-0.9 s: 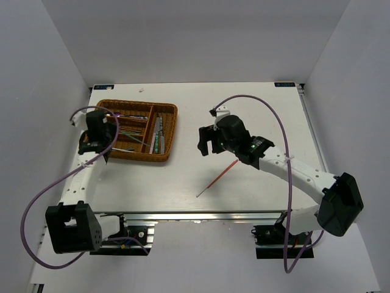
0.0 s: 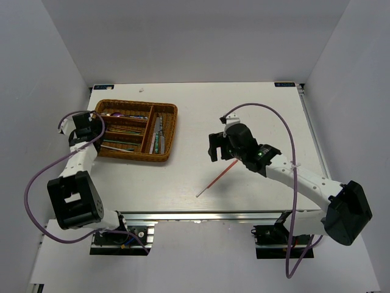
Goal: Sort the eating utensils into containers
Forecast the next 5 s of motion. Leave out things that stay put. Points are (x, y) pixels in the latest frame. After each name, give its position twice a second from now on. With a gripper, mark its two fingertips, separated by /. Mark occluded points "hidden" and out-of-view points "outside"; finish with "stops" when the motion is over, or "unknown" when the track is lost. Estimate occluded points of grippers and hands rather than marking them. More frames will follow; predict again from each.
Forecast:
red chopstick: (222, 174) (222, 174) (222, 174) (223, 174) (227, 177) (223, 174) (208, 164) (207, 158) (177, 150) (118, 136) (115, 138)
robot's left gripper: (98, 142)/(103, 126) (96, 142)/(110, 128) (109, 149)/(125, 137) (111, 148)/(127, 137) (113, 148)/(129, 137) (151, 139)/(164, 135) (198, 151)/(206, 153) (209, 151)/(209, 151) (195, 138)/(195, 138) (110, 135)/(110, 135) (109, 144)/(112, 131)
robot's right gripper: (209, 151)/(227, 146) (229, 156)/(238, 158) (235, 157)/(239, 159) (237, 161)/(240, 163) (239, 161)/(239, 161) (230, 151)/(230, 151) (204, 134)/(204, 134) (205, 133)/(205, 133) (206, 129)/(220, 132) (226, 130)/(243, 136) (227, 134)/(244, 140)

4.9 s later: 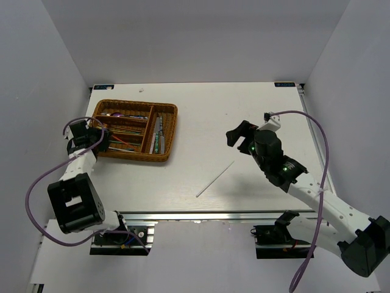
white chopstick: (215, 179) (215, 179) (215, 179) (214, 179) (202, 171) (182, 159) (176, 159) (140, 145) (118, 141) stops
robot's left gripper: (109, 141)/(111, 132) (103, 141)/(110, 125) (106, 141)/(120, 129) (110, 144)/(125, 133) (145, 140)/(156, 135) (167, 140)/(173, 141) (172, 142)/(174, 141) (136, 123)/(136, 123) (93, 130)/(93, 130) (97, 141)/(101, 129) (81, 133)/(93, 116)
robot's right gripper: (228, 133)/(245, 138) (218, 145)/(235, 152) (207, 161)/(223, 171) (216, 177)/(216, 177) (201, 166)/(201, 166) (180, 159)/(180, 159) (173, 158)/(173, 158) (191, 149)/(204, 148) (212, 151)/(227, 152) (211, 152)/(229, 152) (225, 144)/(247, 143)

